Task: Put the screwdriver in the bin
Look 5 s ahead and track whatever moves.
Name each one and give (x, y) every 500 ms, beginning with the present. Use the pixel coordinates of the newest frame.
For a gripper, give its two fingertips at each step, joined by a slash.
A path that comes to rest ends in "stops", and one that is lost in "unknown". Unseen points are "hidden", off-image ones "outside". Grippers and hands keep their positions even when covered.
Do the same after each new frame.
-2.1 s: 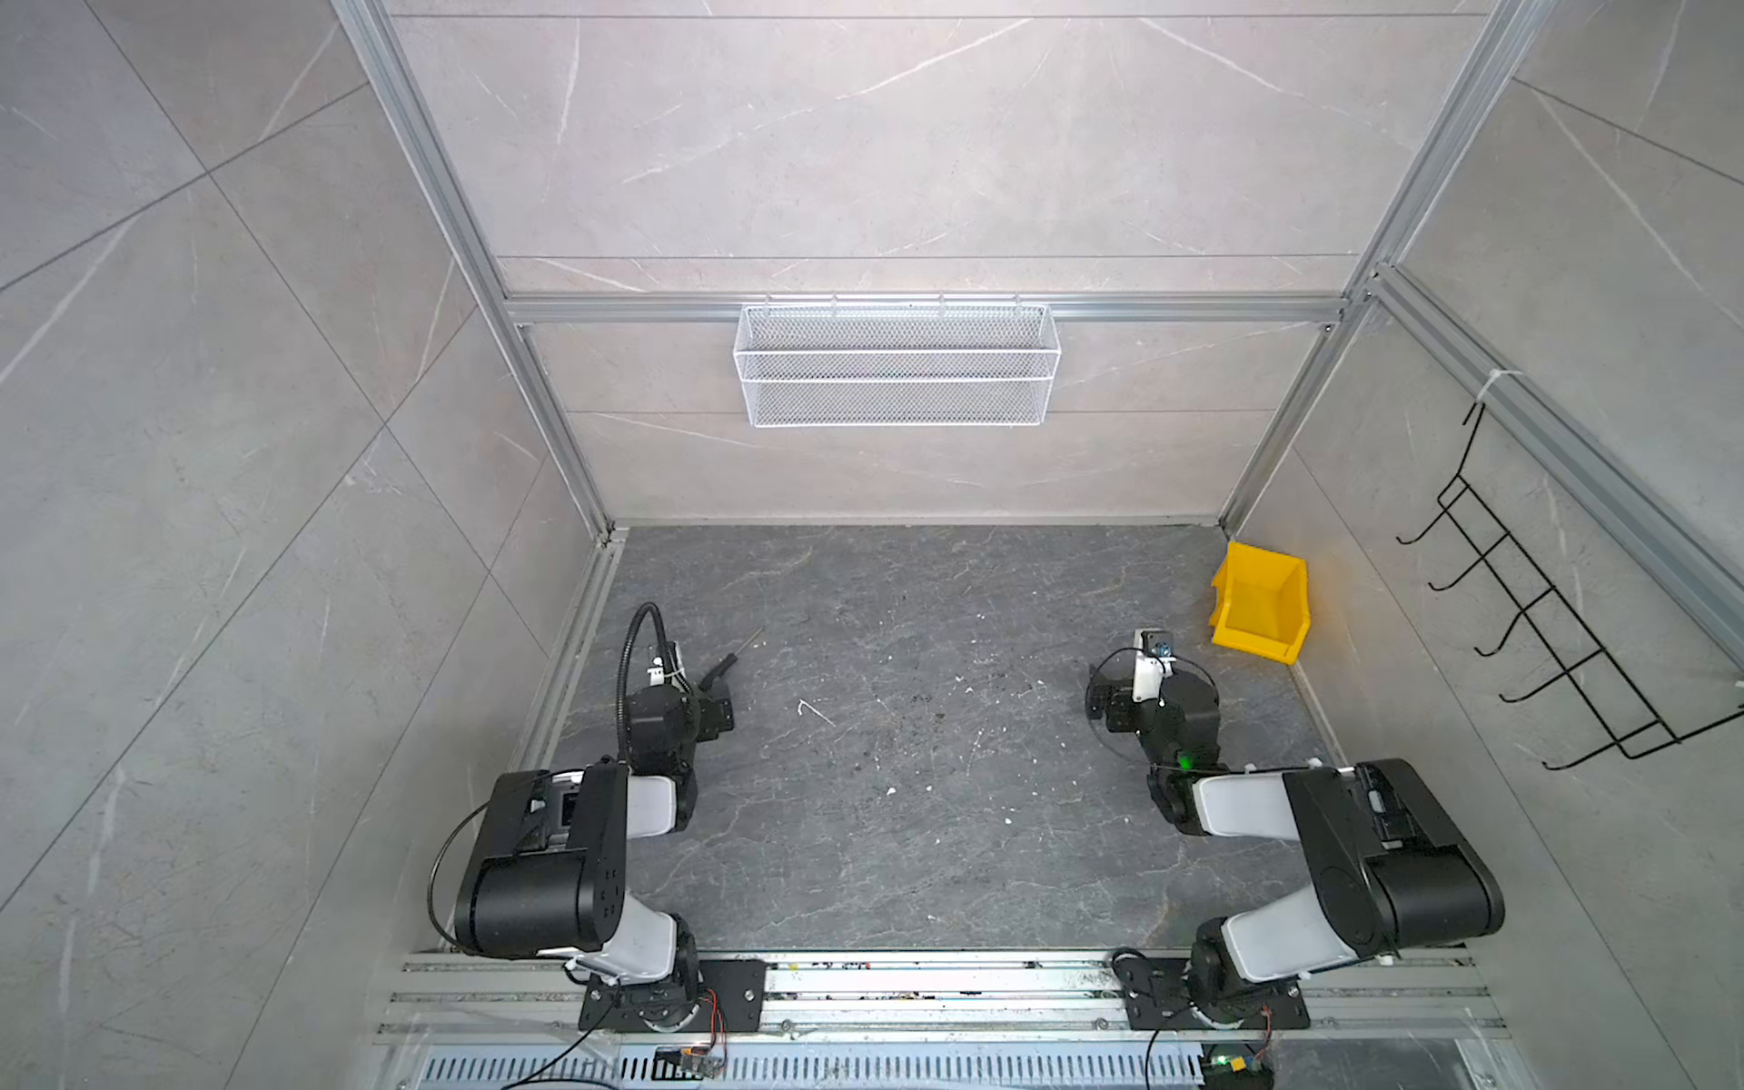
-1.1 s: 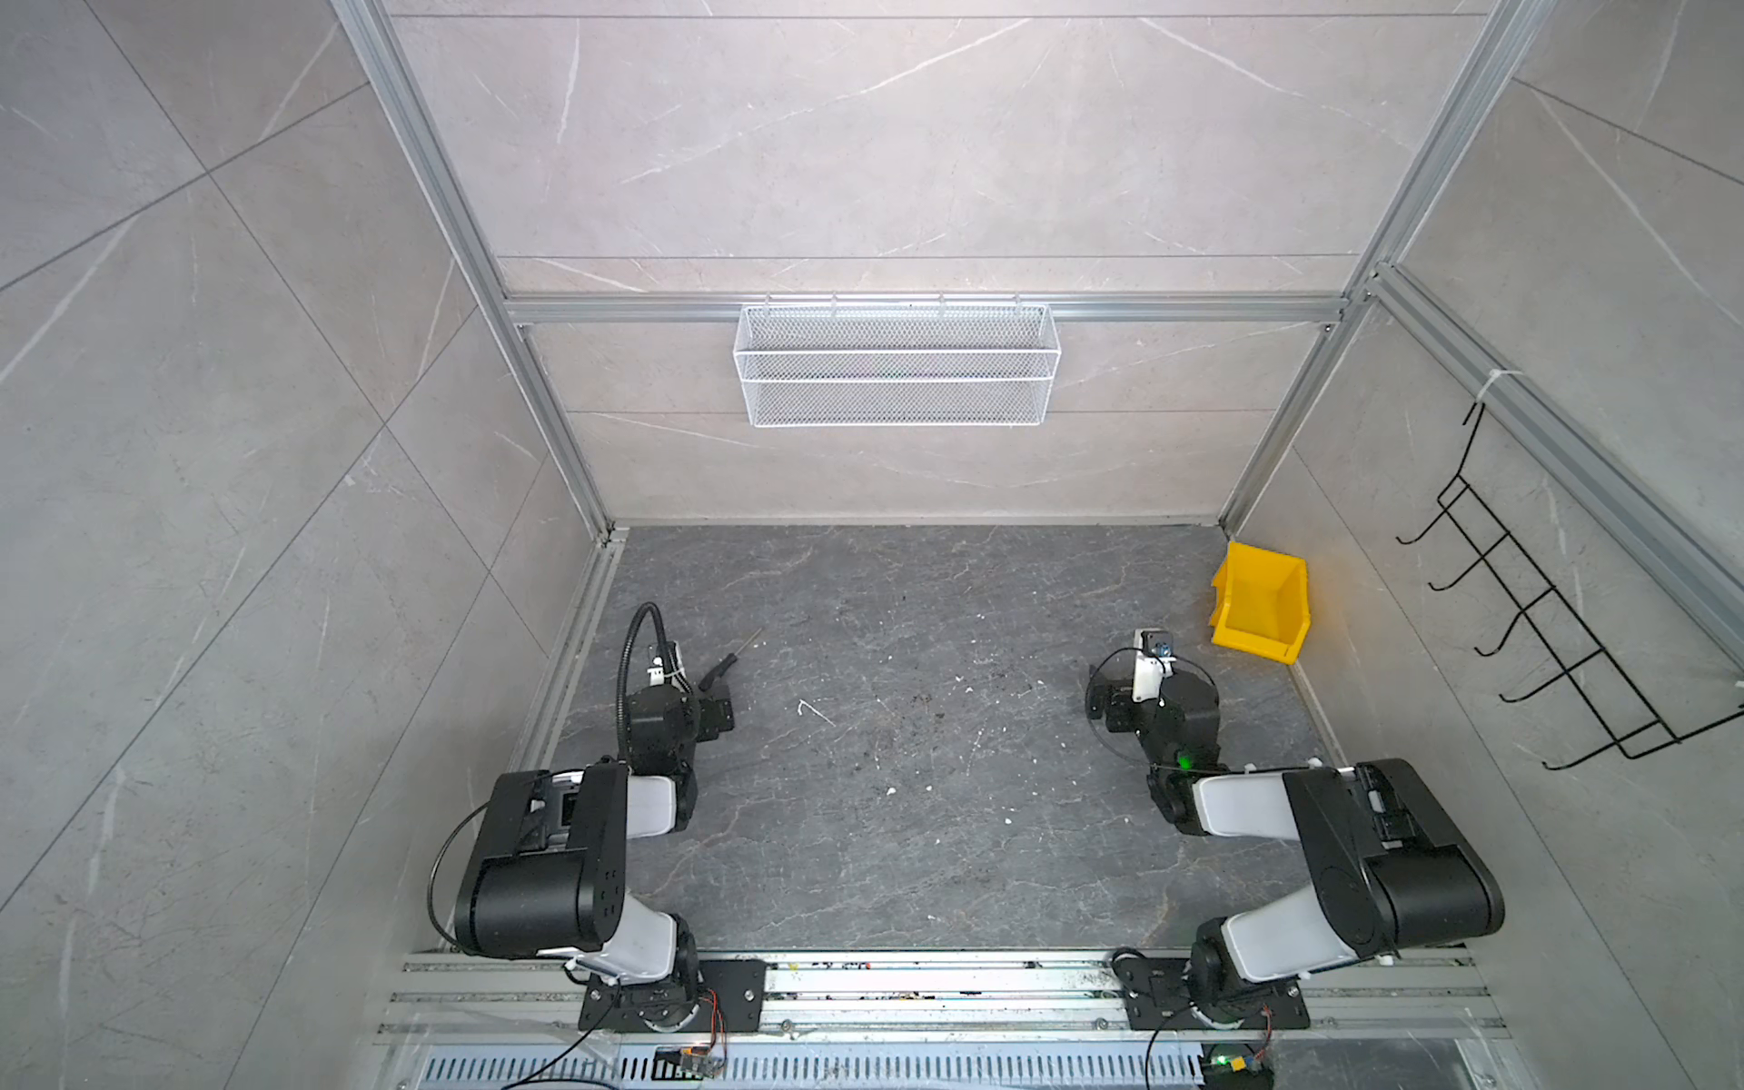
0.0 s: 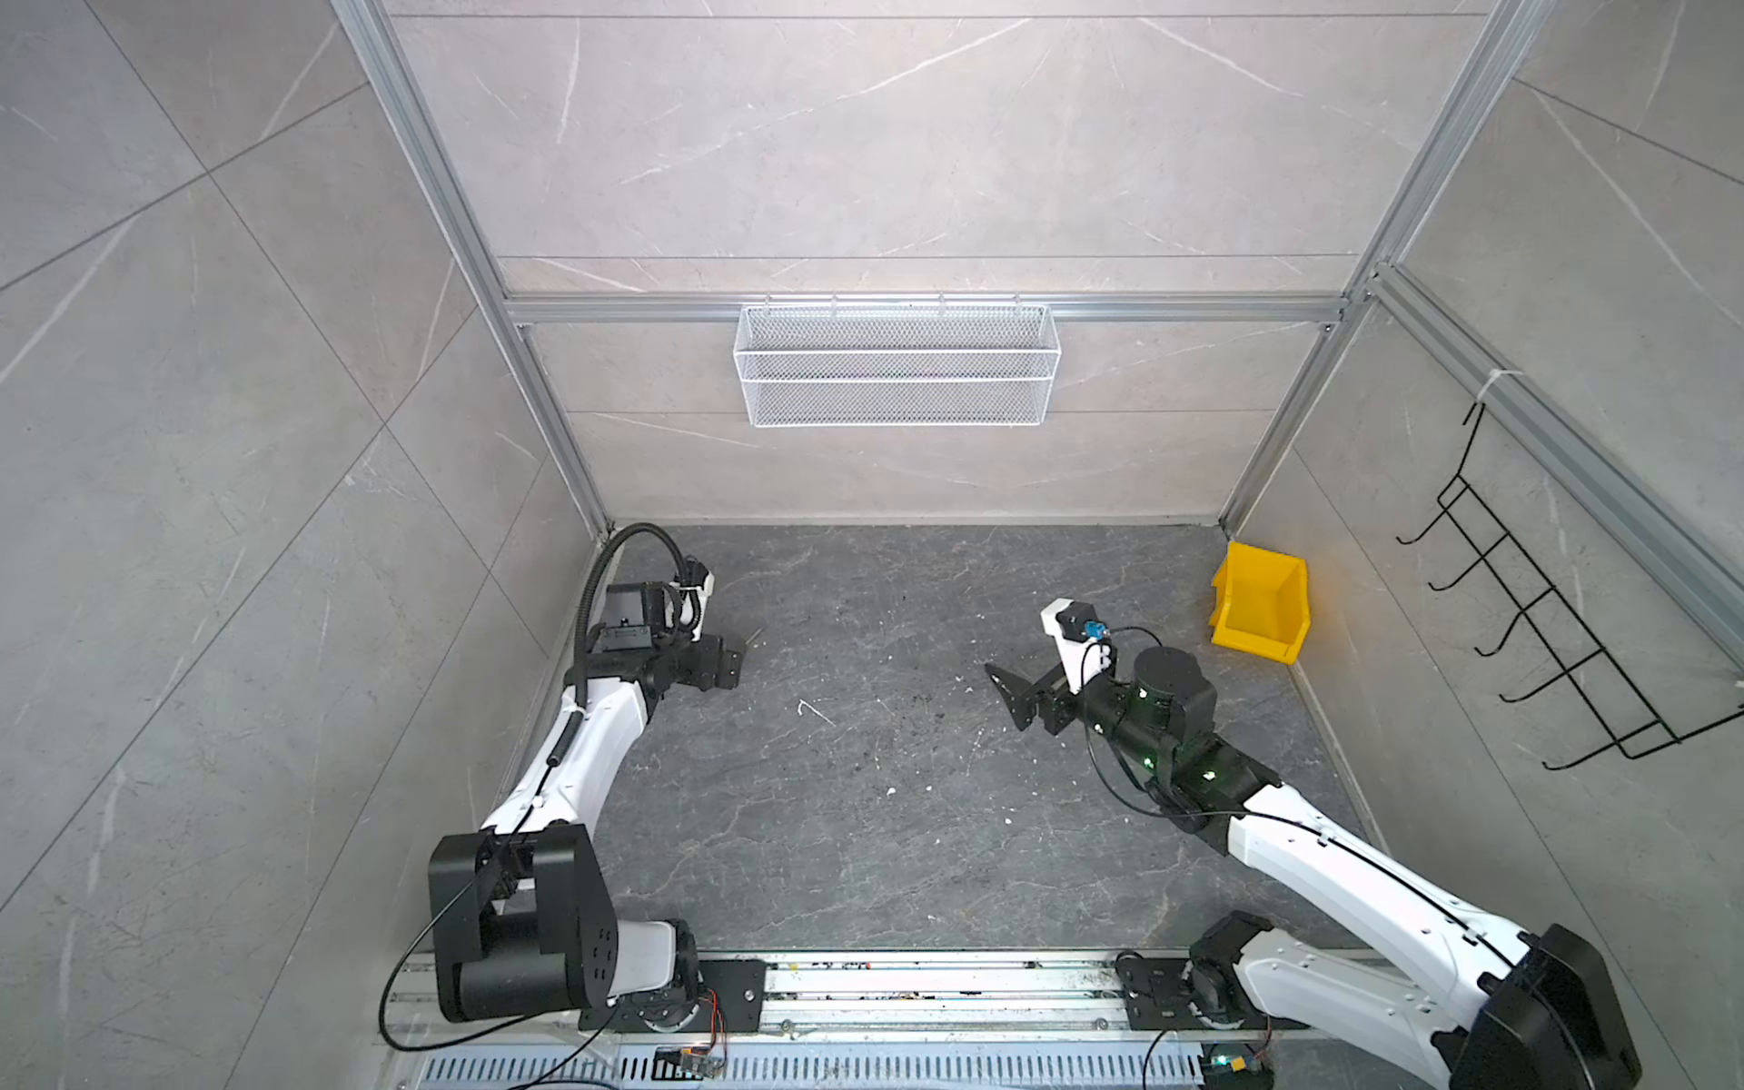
black-handled screwdriver: (725, 665) (725, 665) (725, 665) (725, 664) (734, 636) (791, 583) (903, 558) (1015, 573) (1090, 600) (1102, 601) (1131, 593)
left gripper: (741, 643)/(736, 684) (748, 655)/(730, 695) (744, 657)/(722, 695) (735, 659)/(713, 689) (738, 641)/(719, 671) (792, 597)/(780, 629) (900, 583)/(892, 602) (1010, 602)/(1002, 621) (1084, 633)/(1076, 652) (1095, 637)/(1087, 655) (1089, 645)/(1070, 673)
right gripper: (984, 665)/(1022, 728) (893, 702)/(943, 760) (850, 733)/(905, 785) (846, 729)/(902, 782) (859, 714)/(912, 770) (908, 692)/(956, 753) (979, 664)/(1015, 733) (1048, 633)/(1073, 699) (1087, 605)/(1114, 657) (1089, 608)/(1108, 644) (1116, 607)/(1119, 634)

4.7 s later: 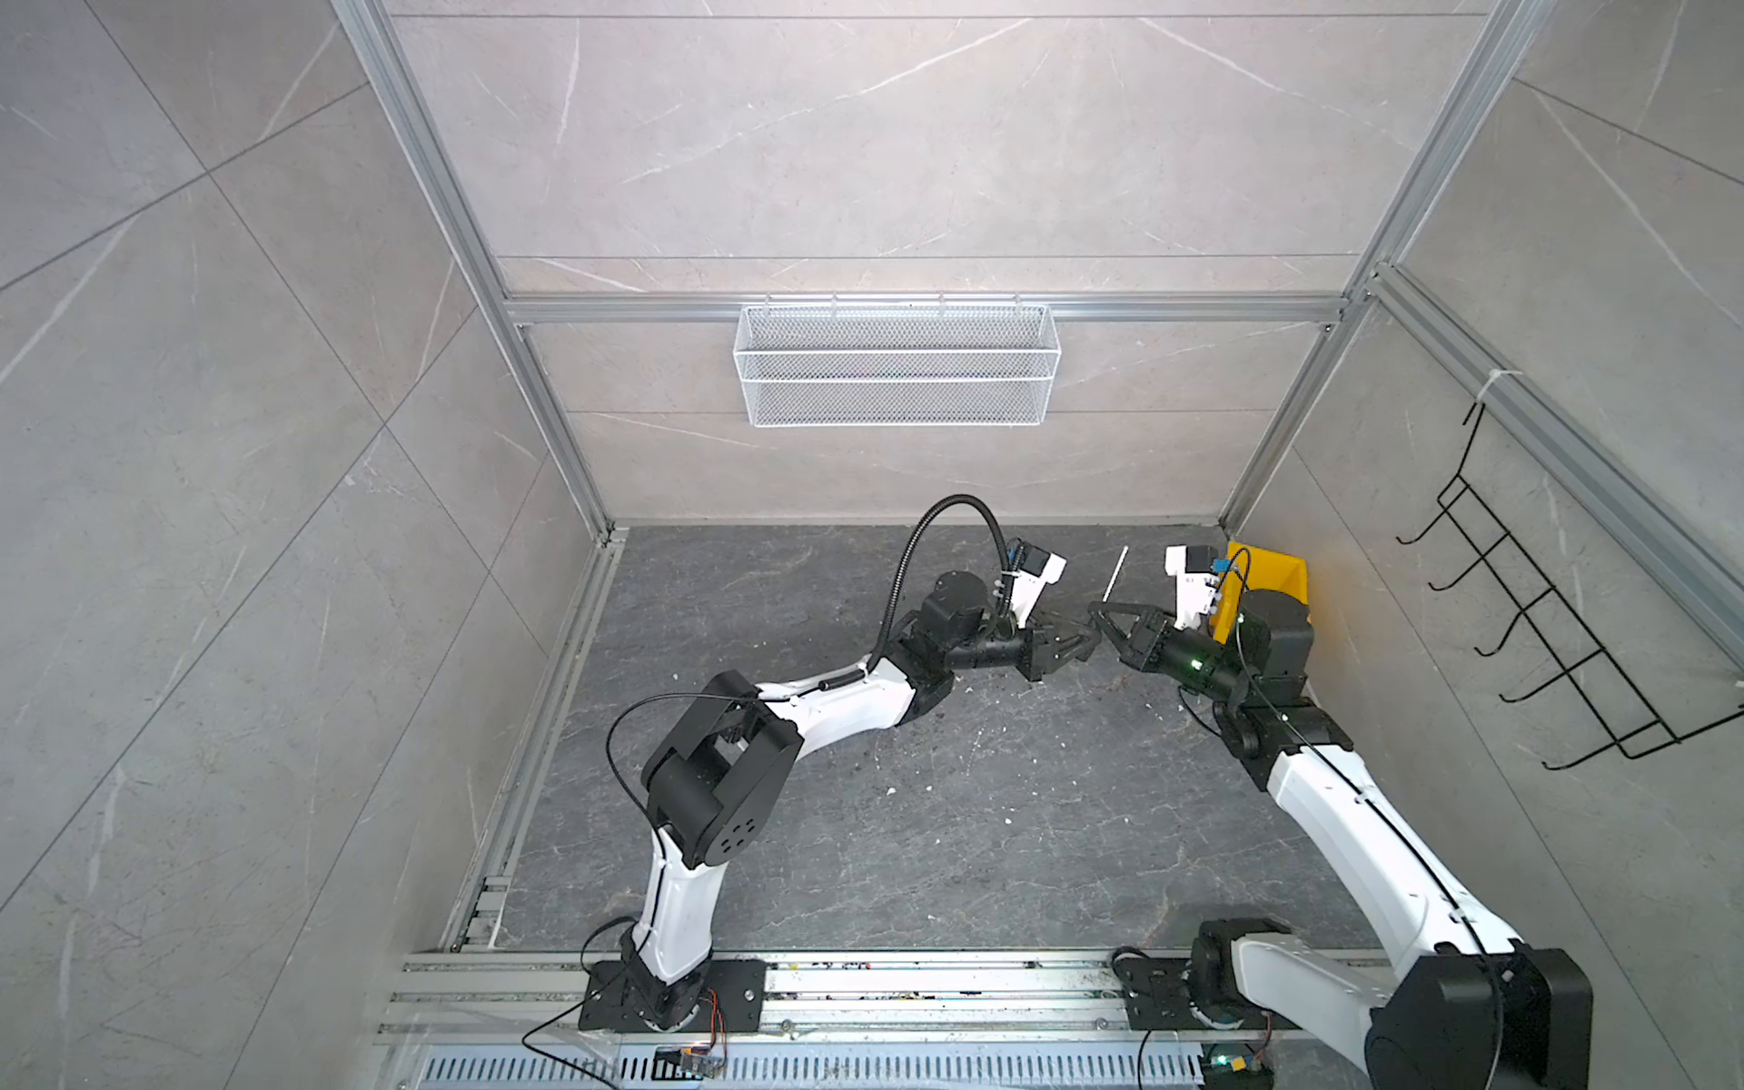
black-handled screwdriver: (1106, 597) (1147, 591) (1197, 589) (1250, 593) (1267, 591) (1258, 595) stops
left gripper: (1093, 635)/(1085, 657) (1087, 652)/(1060, 685) (1096, 687)/(1053, 724) (1106, 711)/(1057, 747) (1106, 711)/(1057, 747) (1104, 711)/(1055, 749) (1100, 713)/(1051, 753) (1045, 700)/(1002, 744) (956, 677)/(923, 727) (799, 687)/(794, 736) (751, 698)/(750, 740)
right gripper: (1093, 608)/(1104, 629) (1132, 606)/(1130, 637) (1183, 604)/(1175, 635) (1239, 599)/(1232, 627) (1256, 585)/(1250, 614) (1245, 583)/(1246, 615) (1241, 578)/(1236, 619) (1207, 601)/(1201, 647) (1151, 645)/(1150, 689) (1107, 668)/(1107, 714) (1090, 672)/(1090, 718)

